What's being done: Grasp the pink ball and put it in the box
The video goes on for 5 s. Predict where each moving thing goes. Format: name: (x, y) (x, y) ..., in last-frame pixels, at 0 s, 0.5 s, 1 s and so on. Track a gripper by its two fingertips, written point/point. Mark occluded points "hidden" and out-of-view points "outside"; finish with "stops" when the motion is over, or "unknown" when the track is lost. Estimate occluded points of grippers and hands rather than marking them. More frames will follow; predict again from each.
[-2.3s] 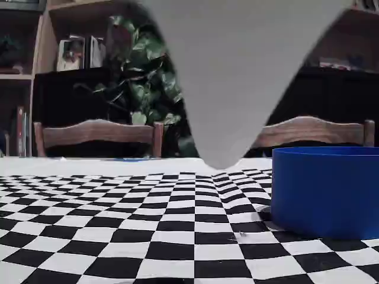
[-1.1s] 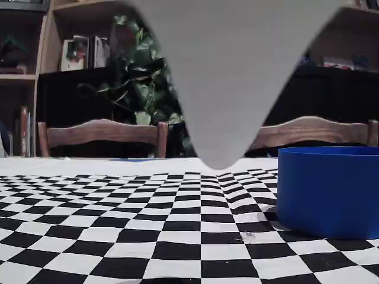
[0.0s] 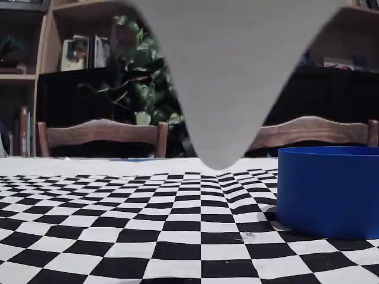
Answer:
pink faceted ball: hidden hidden hidden hidden hidden hidden hidden hidden hidden (9, 192) (53, 192)
white robot gripper: (217, 163)/(219, 167) (217, 163)/(219, 167) (217, 163)/(219, 167) (215, 117)/(217, 121) (213, 71)/(214, 75) outside outside outside outside outside outside

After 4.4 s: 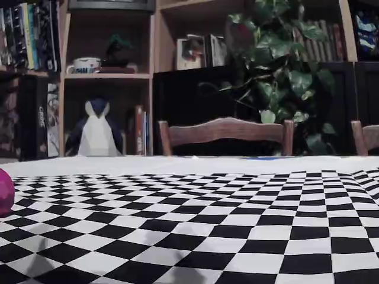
pink faceted ball: (0, 192) (44, 192) (92, 191) (141, 191) (166, 191) (166, 191) (177, 191) (182, 191) (182, 191) (178, 190) (174, 190)
white robot gripper: outside outside outside outside outside (104, 8)/(233, 7) (104, 36)/(233, 35) (108, 59)/(233, 60) (113, 80)/(232, 81) (117, 96)/(231, 98) (121, 113)/(230, 115)

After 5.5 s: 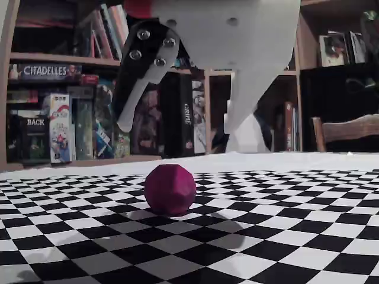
pink faceted ball: (170, 190) (170, 190) (170, 190) (170, 190) (173, 190) (176, 189) (178, 189) (178, 189) (178, 189) (178, 189) (190, 188)
white robot gripper: (126, 129)/(229, 131) (128, 138)/(228, 141) (131, 146)/(227, 150) (131, 159)/(227, 161) (132, 166)/(227, 168) (134, 173)/(226, 175) (136, 179)/(226, 181) (137, 184)/(226, 187) (139, 189)/(226, 192) (139, 192)/(226, 194) (156, 194)/(227, 194)

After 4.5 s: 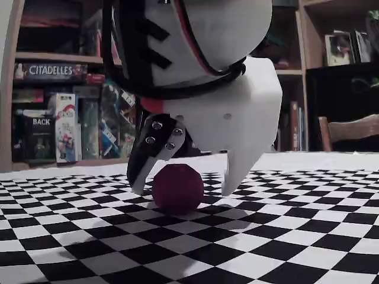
pink faceted ball: (178, 189) (190, 188) (199, 182) (199, 154) (198, 127) (197, 106) (197, 78) (197, 50) (196, 38) (196, 31) (196, 25)
white robot gripper: (139, 192)/(226, 194) (156, 194)/(227, 194) (170, 191)/(229, 189) (168, 165)/(229, 163) (166, 138)/(229, 137) (163, 118)/(229, 116) (163, 90)/(229, 89) (162, 61)/(228, 61) (162, 50)/(228, 49) (162, 44)/(227, 42) (162, 38)/(227, 36)

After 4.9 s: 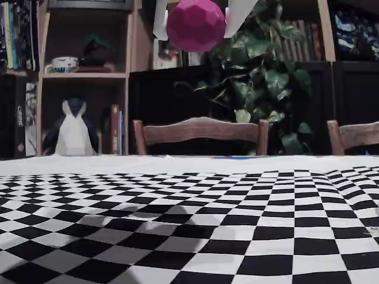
pink faceted ball: (196, 25) (196, 24) (196, 22) (196, 25) (197, 31) (197, 37) (197, 50) (197, 65) (197, 80) (197, 89) (197, 98)
white robot gripper: (162, 38)/(227, 36) (162, 37)/(227, 35) (161, 35)/(228, 33) (161, 39)/(229, 36) (161, 45)/(230, 43) (162, 51)/(231, 50) (162, 64)/(230, 62) (163, 78)/(229, 76) (164, 92)/(229, 91) (164, 101)/(229, 100) (164, 110)/(229, 109)

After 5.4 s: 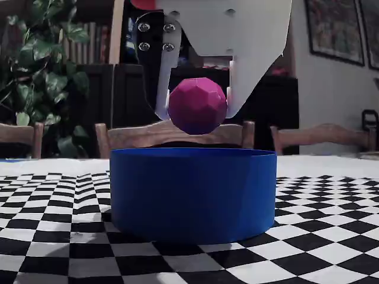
pink faceted ball: (197, 106) (197, 110) (197, 114) (197, 117) (197, 118) (197, 119) (197, 120) hidden hidden hidden hidden
white robot gripper: (164, 118)/(229, 116) (164, 121)/(229, 119) (165, 124)/(228, 123) (165, 127)/(228, 126) (165, 128)/(228, 127) (165, 130)/(228, 129) (165, 131)/(229, 130) outside outside (217, 83)/(219, 87) (217, 134)/(219, 137)

